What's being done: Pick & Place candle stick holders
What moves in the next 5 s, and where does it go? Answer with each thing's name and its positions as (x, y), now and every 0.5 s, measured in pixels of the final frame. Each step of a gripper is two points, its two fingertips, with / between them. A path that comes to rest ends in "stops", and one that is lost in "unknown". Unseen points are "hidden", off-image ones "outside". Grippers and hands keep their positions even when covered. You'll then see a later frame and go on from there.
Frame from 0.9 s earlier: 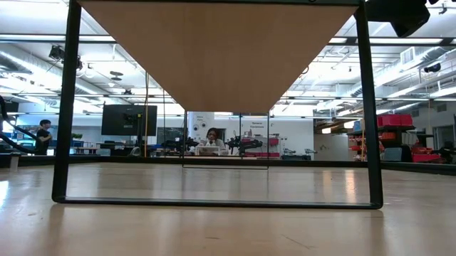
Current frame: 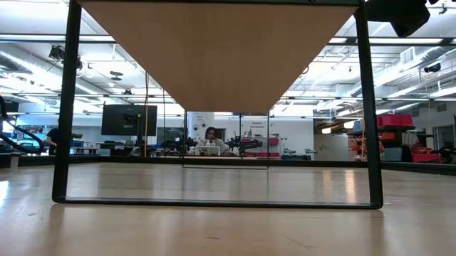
left gripper: outside outside outside (120, 44)/(122, 48) (121, 56)/(123, 60) (123, 68)/(124, 73) stops
right gripper: (358, 0)/(352, 10) (346, 20)/(339, 32) (334, 39)/(326, 53) (322, 59)/(313, 75) (344, 46)/(332, 66) (367, 34)/(352, 57) (370, 37)/(358, 58) (361, 50)/(354, 64) (353, 64)/(351, 71) (351, 76)/(350, 80) (351, 78)/(350, 82)

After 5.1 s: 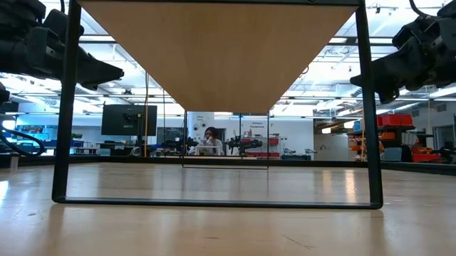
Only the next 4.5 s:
left gripper: (123, 70)/(124, 75) (120, 44)/(122, 48) (122, 46)/(124, 50) (124, 50)/(126, 54) (124, 61)/(125, 65) (118, 57)/(121, 63) stops

